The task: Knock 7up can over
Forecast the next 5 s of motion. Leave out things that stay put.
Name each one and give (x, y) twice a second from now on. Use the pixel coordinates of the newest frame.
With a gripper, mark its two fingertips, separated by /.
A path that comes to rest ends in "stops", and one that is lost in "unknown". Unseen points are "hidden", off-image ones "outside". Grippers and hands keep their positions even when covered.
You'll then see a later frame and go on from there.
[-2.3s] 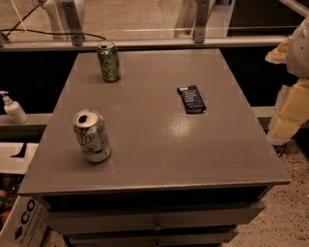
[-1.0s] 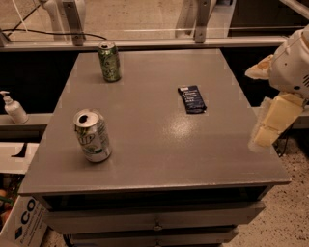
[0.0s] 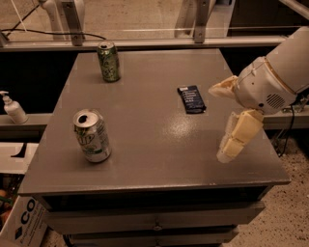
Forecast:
silver 7up can: (92, 136) (92, 136) (92, 136) (92, 136) (92, 136) (92, 136) (92, 136) (92, 136) (92, 135) (93, 132) (98, 127)
white gripper with yellow fingers: (210, 91)/(222, 160) (191, 94)/(202, 161) (173, 97)/(183, 163) (151, 101)/(162, 167) (122, 102)/(135, 172) (124, 104)/(136, 174) (118, 104)/(125, 173) (106, 102)/(109, 170) (94, 108)/(91, 158) (89, 113)/(81, 146) (94, 109)/(85, 138)

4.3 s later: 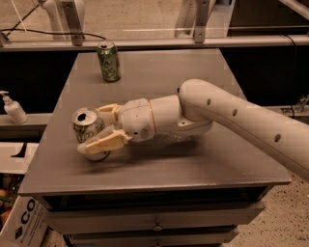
silver 7up can: (92, 134) (96, 129) (112, 115) (132, 101) (150, 99) (158, 104) (163, 110) (163, 116) (163, 117) (163, 119) (161, 122)
white gripper with yellow fingers: (87, 115)/(80, 149) (92, 110)/(84, 141) (107, 97)/(101, 126) (126, 85)/(122, 114) (142, 86)/(140, 113) (151, 91)/(150, 119) (155, 96)/(156, 124) (155, 100)/(158, 130) (155, 102)/(157, 131) (155, 104)/(157, 134) (156, 103)/(161, 142)

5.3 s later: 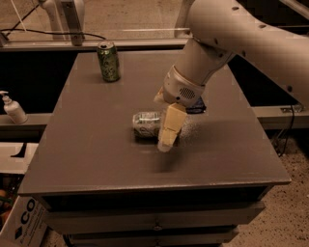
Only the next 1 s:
white gripper with yellow fingers: (155, 100)/(164, 149) (161, 102)/(167, 154) (175, 104)/(177, 162)

